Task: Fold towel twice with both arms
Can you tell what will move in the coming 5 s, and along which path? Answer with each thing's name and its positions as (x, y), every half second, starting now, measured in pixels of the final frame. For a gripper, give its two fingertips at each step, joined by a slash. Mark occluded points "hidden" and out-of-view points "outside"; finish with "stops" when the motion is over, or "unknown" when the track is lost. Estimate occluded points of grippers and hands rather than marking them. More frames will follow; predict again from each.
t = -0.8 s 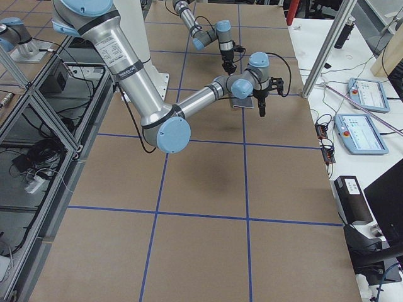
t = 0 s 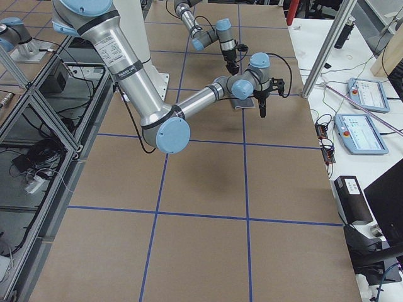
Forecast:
grey and pink towel: (240, 96) (240, 96) (240, 96) hidden hidden hidden hidden hidden hidden hidden (234, 90)
robot's left gripper: (235, 79)/(236, 79) (236, 79)/(236, 79) (232, 72)/(232, 72) (227, 66)/(228, 66) (229, 68)/(229, 68) (232, 77)/(232, 77) (231, 86)/(232, 86) (231, 88)/(231, 88) (232, 84)/(234, 87) (237, 70)/(240, 76) (244, 45)/(242, 53)
robot's right gripper: (262, 104)/(263, 116) (263, 104)/(264, 117) (263, 103)/(264, 116) (263, 103)/(264, 116) (263, 102)/(264, 115) (263, 102)/(265, 115) (264, 102)/(265, 115) (264, 103)/(265, 116) (264, 102)/(265, 115) (267, 108)/(269, 121) (271, 131)/(277, 145)

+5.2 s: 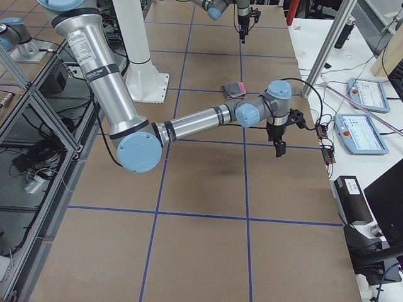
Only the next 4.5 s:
robot's left gripper: (246, 36)/(243, 44) (247, 12)/(242, 18) outside/(231, 5) outside outside stops
robot's right gripper: (271, 140)/(278, 155) (262, 172)/(270, 190) (246, 198)/(252, 219) (243, 202)/(248, 223) stops

